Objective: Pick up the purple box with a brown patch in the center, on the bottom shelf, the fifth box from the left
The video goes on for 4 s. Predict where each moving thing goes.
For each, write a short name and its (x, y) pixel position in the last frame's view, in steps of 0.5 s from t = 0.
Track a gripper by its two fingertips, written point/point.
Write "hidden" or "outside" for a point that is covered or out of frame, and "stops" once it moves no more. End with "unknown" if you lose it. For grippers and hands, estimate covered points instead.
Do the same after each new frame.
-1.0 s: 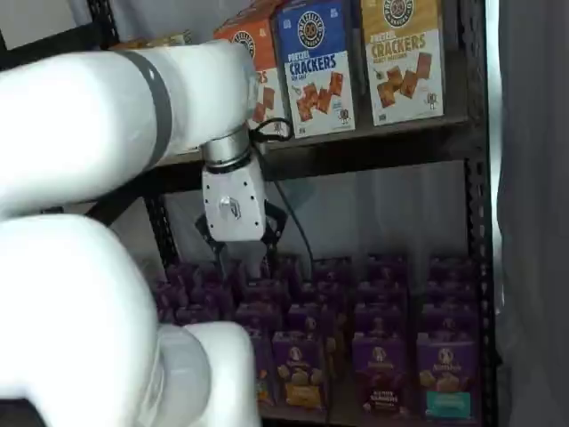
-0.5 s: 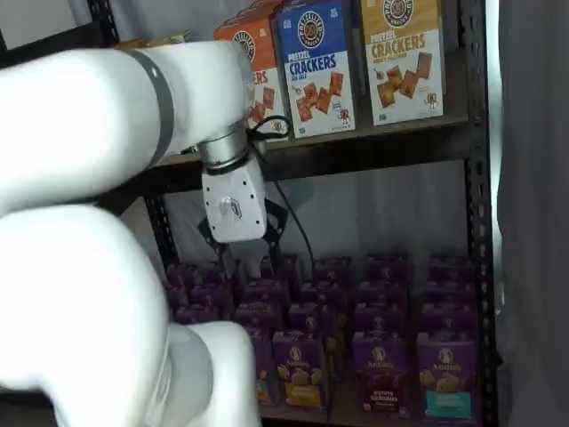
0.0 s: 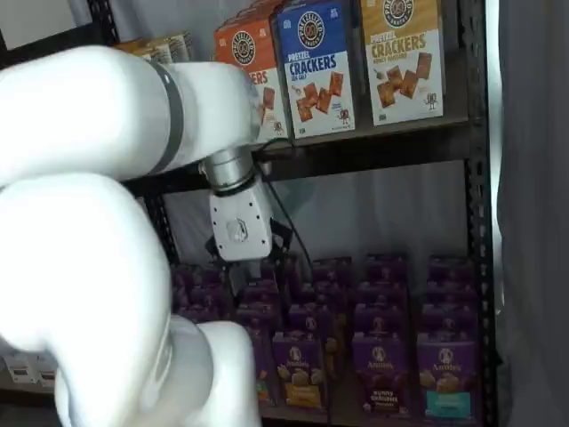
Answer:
gripper: (239, 288)/(281, 284) (250, 317)/(291, 313) (267, 336)/(306, 334) (287, 339)/(324, 336) (306, 337)/(341, 335) (321, 333)/(356, 331) (331, 331)/(365, 329) (339, 331)/(373, 329) (349, 329)/(381, 326)

